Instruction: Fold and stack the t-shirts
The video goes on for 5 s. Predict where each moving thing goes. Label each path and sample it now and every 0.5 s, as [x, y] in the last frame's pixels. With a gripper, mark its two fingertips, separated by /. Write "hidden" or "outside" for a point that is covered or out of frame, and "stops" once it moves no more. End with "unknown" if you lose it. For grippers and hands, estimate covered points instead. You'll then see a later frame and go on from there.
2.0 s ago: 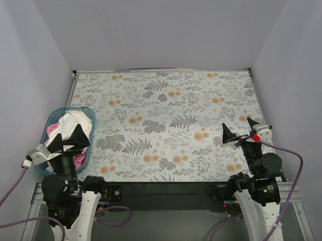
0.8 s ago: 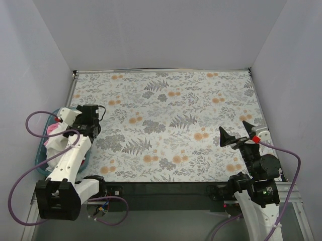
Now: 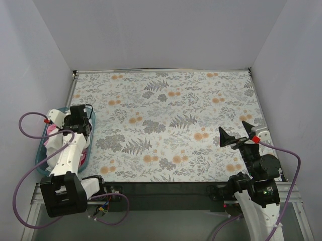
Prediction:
white t-shirt with robot print: [68, 138] [81, 114] [177, 100] [180, 123] [176, 130] [176, 130] [176, 130] [176, 130] [175, 130] [175, 126] [176, 122]
robot's left gripper: [69, 131]/[69, 129] [92, 77]/[94, 76] [183, 62]/[186, 63] [150, 116]/[152, 116] [134, 128]/[147, 124] [130, 153]/[142, 148] [127, 150]/[139, 145] [134, 143]/[136, 143] [131, 141]/[133, 140] [129, 142]/[131, 141] [129, 133]/[131, 132]
robot's right gripper: [220, 126]/[241, 120] [219, 125]/[241, 120] [224, 124]/[246, 121] [223, 124]/[245, 122] [209, 122]/[227, 119] [205, 128]/[219, 128] [203, 130]/[217, 130] [201, 135]/[213, 136] [199, 138]/[209, 140] [201, 135]/[202, 136] [207, 92]/[210, 92]

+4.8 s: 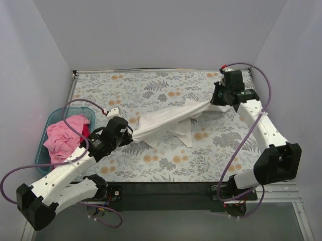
white t-shirt with robot print: [176, 121] [176, 123] [175, 124] [175, 126] [171, 126] [168, 126] [169, 126] [169, 126] [169, 126] [171, 126] [176, 125]
robot's left gripper: [129, 136]/[131, 136] [126, 132]/[128, 131] [126, 131]/[128, 130] [125, 131]/[127, 130] [124, 131]/[126, 131] [124, 131]/[126, 130] [125, 132]/[127, 131] [126, 132]/[128, 132] [126, 133]/[128, 132] [125, 133]/[127, 132] [124, 131]/[126, 130]
robot's right gripper: [211, 102]/[212, 102] [202, 110]/[211, 109] [213, 124]/[219, 126] [214, 125]/[215, 125] [199, 95]/[201, 95] [203, 111]/[212, 112] [192, 100]/[198, 102] [190, 101]/[196, 103] [192, 102]/[193, 103] [202, 90]/[202, 91] [238, 110]/[239, 110]

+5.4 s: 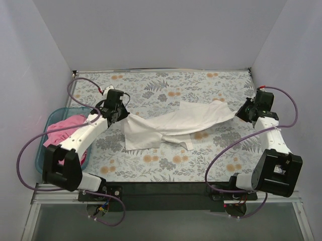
white t-shirt with robot print: [174, 125] [172, 114] [173, 91] [169, 103] [170, 116] [172, 129] [172, 134] stops
robot's left gripper: [124, 115]/[126, 114] [119, 92]/[121, 91] [81, 55]/[83, 54] [63, 53]/[65, 53] [125, 92]/[127, 91] [132, 89]/[133, 89] [126, 100]/[135, 96] [128, 104]/[136, 100] [129, 98]/[136, 94] [123, 100]/[129, 96] [124, 101]/[128, 99]
robot's right gripper: [236, 114]/[237, 114] [239, 103]/[240, 104] [278, 64]/[279, 64] [290, 60]/[291, 60] [241, 97]/[242, 97] [234, 94]/[234, 95] [233, 91]/[234, 92] [232, 94]/[233, 95] [232, 96]/[232, 96] [231, 98]/[232, 98] [231, 100]/[232, 100]

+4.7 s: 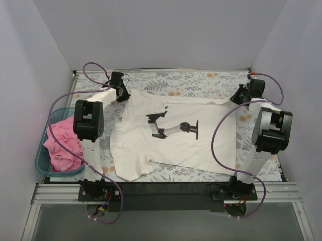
robot's left gripper: [125, 100]/[128, 98] [125, 101]/[128, 99] [119, 99]/[121, 99] [117, 96]/[128, 95] [117, 107]/[126, 103] [122, 104]/[124, 104] [118, 96]/[123, 97] [115, 107]/[124, 103] [116, 127]/[123, 123] [115, 143]/[118, 140] [116, 119]/[124, 113]
robot's right gripper: [231, 99]/[232, 99] [231, 99]/[232, 100] [231, 98]/[232, 99] [232, 99]/[232, 100] [232, 100]/[232, 100] [231, 101]/[232, 102] [231, 102]/[232, 103] [235, 102]/[236, 102] [243, 103]/[243, 103] [243, 104]/[243, 105] [237, 101]/[238, 101]

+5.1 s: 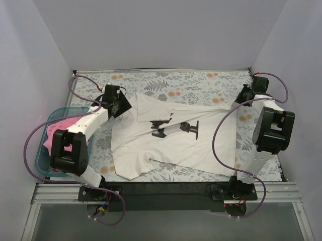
white t-shirt with robot print: [173, 136] [173, 136] [173, 136] [173, 136] [172, 135] [171, 129] [170, 125] [170, 123] [170, 122] [170, 127] [170, 130]
robot's left gripper: [122, 113]/[130, 107] [136, 117]/[142, 114] [138, 118]/[143, 115] [140, 117]/[145, 115] [140, 109]/[142, 109] [130, 80]/[131, 79] [130, 72]/[131, 71] [129, 66]/[130, 65] [129, 75]/[130, 74] [126, 79]/[127, 78] [127, 95]/[128, 94]
robot's right gripper: [236, 101]/[237, 101] [235, 101]/[236, 101] [235, 102]/[236, 102] [235, 102]/[236, 102] [235, 101]/[235, 101] [232, 93]/[233, 93] [231, 88]/[231, 89] [231, 85]/[231, 85] [231, 90]/[232, 90] [234, 91]/[235, 92] [233, 99]/[234, 100]

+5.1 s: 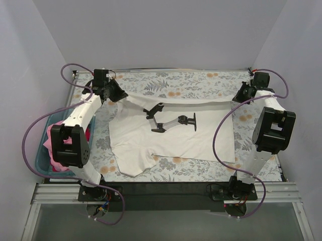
robot's left gripper: [126, 96]/[128, 94] [127, 111]/[128, 110] [127, 115]/[128, 114] [123, 117]/[129, 111] [118, 103]/[128, 95] [121, 99]/[130, 94] [124, 98]/[126, 97] [118, 96]/[119, 95] [112, 94]/[122, 87] [119, 108]/[129, 102] [121, 113]/[127, 107]
robot's right gripper: [233, 99]/[234, 100] [231, 108]/[232, 108] [229, 114]/[230, 115] [228, 116]/[230, 118] [230, 110]/[236, 114] [228, 105]/[234, 108] [229, 106]/[230, 106] [231, 102]/[231, 103] [232, 97]/[238, 100] [202, 110]/[209, 110] [192, 128]/[199, 126]

